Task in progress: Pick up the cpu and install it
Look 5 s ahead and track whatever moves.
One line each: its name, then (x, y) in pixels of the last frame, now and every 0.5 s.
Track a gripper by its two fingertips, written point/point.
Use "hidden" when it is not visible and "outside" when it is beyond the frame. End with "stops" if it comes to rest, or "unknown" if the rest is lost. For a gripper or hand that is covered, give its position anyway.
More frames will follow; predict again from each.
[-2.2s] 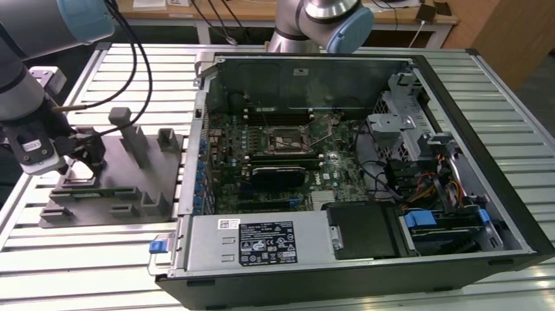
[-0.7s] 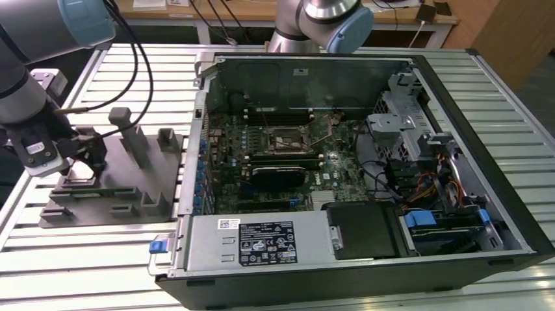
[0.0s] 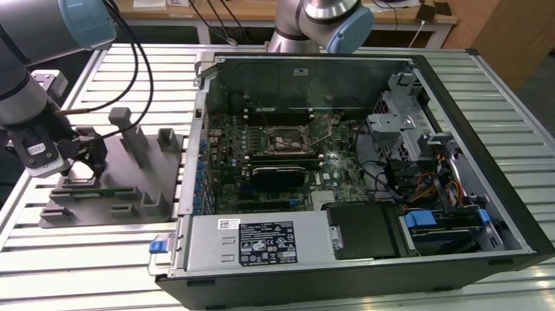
silver square CPU: (82, 172) (82, 172) (82, 172) (82, 172) (82, 172) (82, 172) (82, 172) (81, 170) (79, 168) (76, 165) (74, 162)

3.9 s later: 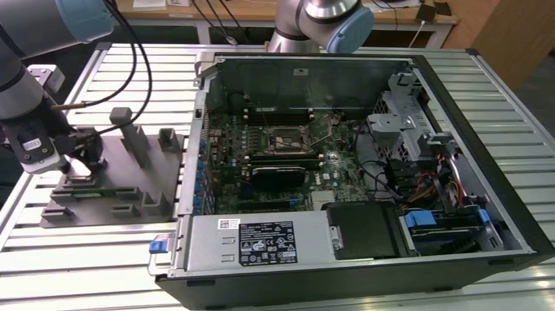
silver square CPU: (80, 168) (77, 165) (74, 162) (72, 159) (69, 156) (65, 152) (62, 148) (58, 144) (55, 140) (50, 136) (45, 130)
gripper: (102, 173)/(79, 174) (101, 171)/(77, 172) (99, 169)/(75, 169) (96, 166)/(72, 166) (93, 162)/(68, 162) (90, 158)/(65, 158) (88, 154)/(62, 155) (85, 151)/(59, 151) (82, 147)/(55, 147) (79, 142)/(51, 143) (75, 137)/(47, 138)

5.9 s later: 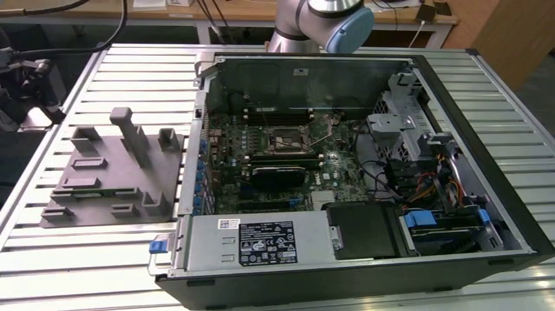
silver square CPU: (36, 120) (31, 114) (27, 108) (22, 101) (20, 98) (20, 96) (24, 95) (38, 95) (53, 95) (62, 95) (70, 95)
gripper: (68, 128)/(39, 128) (64, 122)/(34, 123) (60, 116)/(30, 117) (56, 111)/(25, 111) (53, 106)/(21, 107) (53, 106)/(21, 106) (57, 105)/(26, 106) (66, 105)/(35, 106) (84, 105)/(53, 106) (93, 105)/(62, 106) (100, 105)/(70, 106)

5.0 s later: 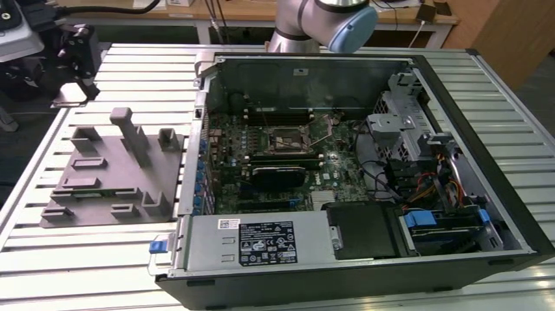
silver square CPU: (70, 95) (81, 95) (89, 94) (99, 94) (108, 94) (117, 94) (126, 94) (135, 94) (145, 94) (158, 94) (172, 94)
gripper: (100, 105)/(70, 106) (109, 105)/(79, 105) (117, 105)/(87, 105) (127, 104)/(96, 105) (134, 104)/(104, 105) (143, 104)/(113, 105) (152, 104)/(122, 105) (160, 104)/(130, 105) (170, 104)/(140, 104) (181, 104)/(151, 104) (193, 103)/(164, 104)

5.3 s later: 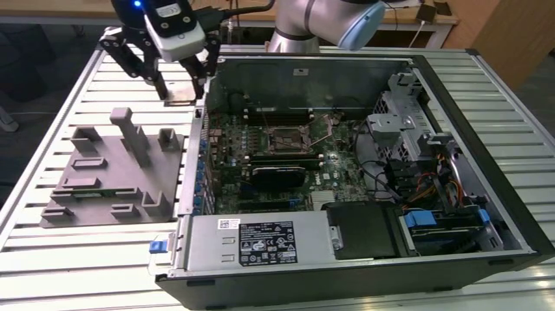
silver square CPU: (180, 94) (195, 94) (211, 94) (226, 94) (241, 94) (254, 96) (267, 97) (279, 99) (282, 103) (285, 107) (288, 111)
gripper: (201, 103)/(172, 104) (215, 103)/(185, 104) (227, 103)/(198, 104) (242, 103)/(213, 104) (256, 103)/(228, 104) (271, 104)/(242, 104) (284, 105)/(256, 105) (293, 108)/(265, 108) (297, 111)/(270, 112) (300, 115)/(273, 115) (301, 118)/(275, 118)

